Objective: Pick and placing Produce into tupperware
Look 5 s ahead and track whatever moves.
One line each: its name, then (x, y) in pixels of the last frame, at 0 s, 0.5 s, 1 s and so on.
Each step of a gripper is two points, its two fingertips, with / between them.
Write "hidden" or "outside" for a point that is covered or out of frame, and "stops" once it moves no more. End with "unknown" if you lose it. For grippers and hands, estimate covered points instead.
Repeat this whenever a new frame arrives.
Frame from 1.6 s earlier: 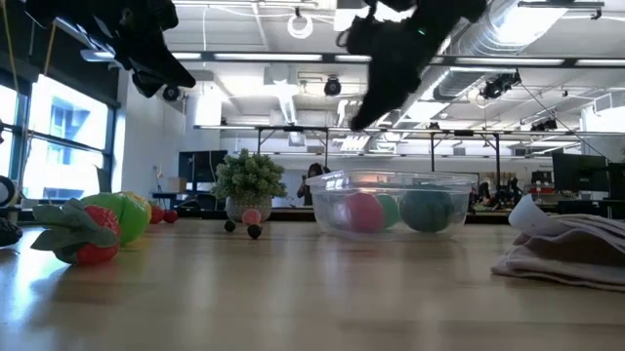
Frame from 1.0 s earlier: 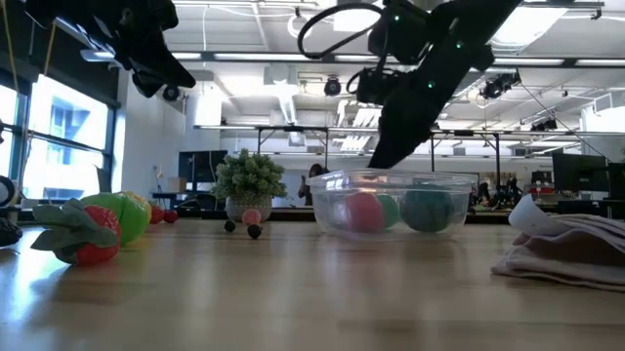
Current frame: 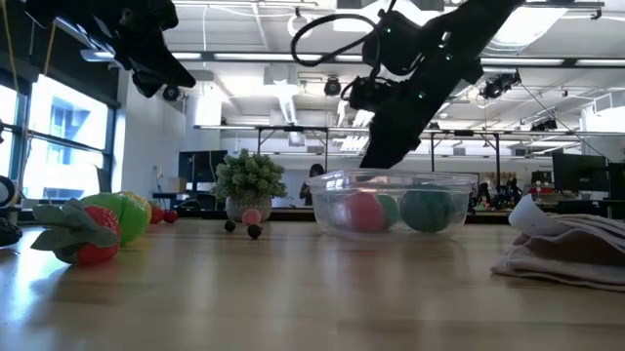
clear plastic tupperware: (392, 205) (392, 205) (392, 205) (392, 205) (392, 205) (392, 205) (392, 205) (392, 205) (379, 204) (357, 203) (352, 203)
large red round fruit: (362, 213) (362, 213) (362, 213) (362, 213) (362, 213) (362, 213) (362, 213) (362, 213) (353, 212) (335, 212) (329, 212)
light green round fruit: (383, 211) (383, 211) (383, 211) (383, 211) (383, 211) (383, 211) (383, 211) (383, 211) (373, 211) (355, 211) (349, 211)
dark green toy watermelon: (427, 209) (427, 209) (427, 209) (427, 209) (427, 209) (427, 209) (427, 209) (427, 209) (414, 209) (392, 209) (386, 209)
robot's right gripper: (356, 184)/(357, 186) (350, 117)/(351, 125) (402, 69)/(399, 78) (366, 126)/(365, 130) (341, 185)/(342, 188) (327, 173)/(329, 176) (326, 173)/(326, 175) (322, 174)/(322, 175) (311, 185)/(311, 185) (281, 187)/(281, 187) (297, 184)/(297, 184)

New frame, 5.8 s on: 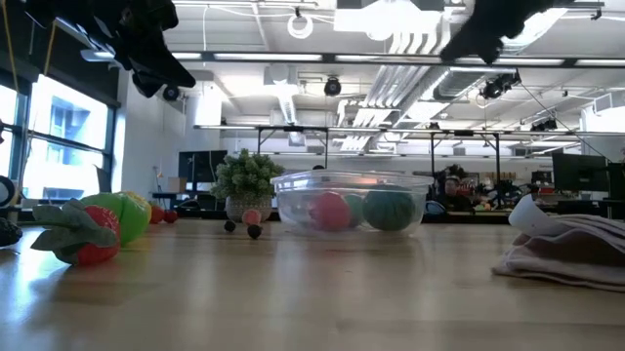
robot's left gripper: (195, 84)/(195, 84) (195, 84)/(195, 84) (195, 84)/(195, 84) (195, 84)/(195, 84) (198, 80)/(198, 80) (220, 47)/(220, 47) (231, 75)/(231, 75) (235, 149)/(235, 149) (250, 171)/(250, 171) (251, 174)/(251, 174) (250, 189)/(250, 189)
robot's right gripper: (440, 58)/(440, 58) (449, 47)/(449, 47) (450, 50)/(450, 50) (453, 56)/(453, 56) stops

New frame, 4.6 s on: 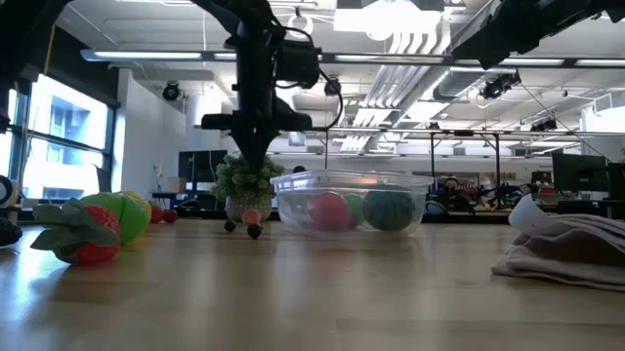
robot's left gripper: (255, 174)/(255, 174) (244, 195)/(244, 195) (249, 199)/(249, 199) (251, 198)/(252, 198) (241, 203)/(258, 204) (239, 211)/(260, 213) (241, 217)/(262, 218) (239, 220)/(260, 221) (238, 218)/(259, 220) (237, 223)/(258, 225) (242, 224)/(255, 225)

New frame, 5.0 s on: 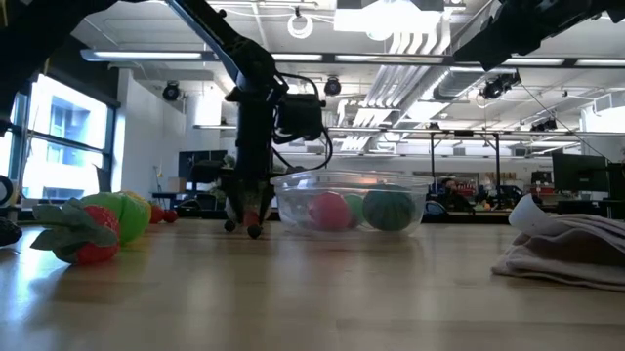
small pink fruit: (252, 217) (250, 217) (250, 217) (247, 217) (258, 204) (284, 179) (309, 157) (318, 155) (307, 174) (309, 180) (309, 180)
robot's left gripper: (241, 223)/(256, 225) (240, 224)/(255, 225) (241, 224)/(254, 225) (242, 225)/(254, 227) (240, 218)/(253, 219) (258, 191)/(271, 190) (312, 164)/(323, 155) (317, 164)/(329, 157) (306, 188)/(318, 183) stops

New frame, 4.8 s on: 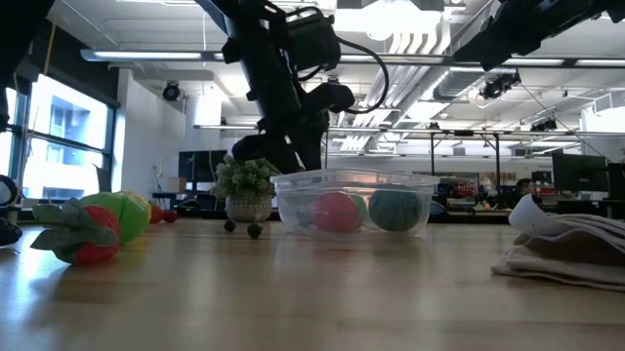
small pink fruit: (309, 180) (309, 180) (306, 212) (306, 218) stops
robot's left gripper: (305, 190)/(317, 185) (304, 190)/(316, 185) (295, 193)/(316, 186) (307, 169)/(321, 160) (278, 123)/(286, 117) (205, 96)/(206, 102) (207, 139)/(203, 137) (216, 108)/(209, 99) (215, 150)/(214, 142) (226, 188)/(222, 188) (223, 224)/(218, 227)

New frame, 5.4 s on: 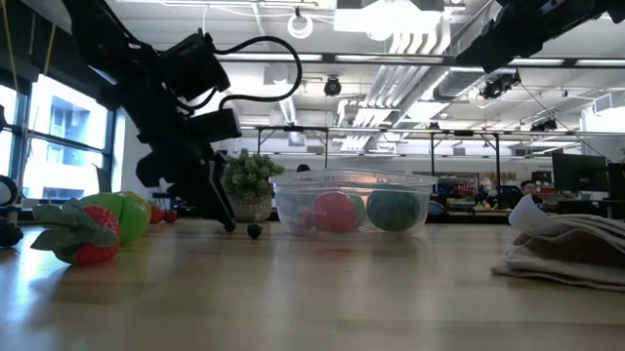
small dark berry: (229, 226) hidden hidden hidden (229, 226) (232, 226) (232, 225) (258, 194) (300, 142) (323, 140) (319, 182)
robot's left gripper: (232, 220)/(227, 223) (232, 219)/(229, 222) (233, 231)/(231, 234) (229, 235)/(226, 238) (223, 238)/(221, 241) (223, 239)/(222, 240) (228, 237)/(227, 237) (241, 198)/(241, 197) (304, 97)/(304, 94) (336, 157)/(337, 156) (322, 198)/(323, 198)

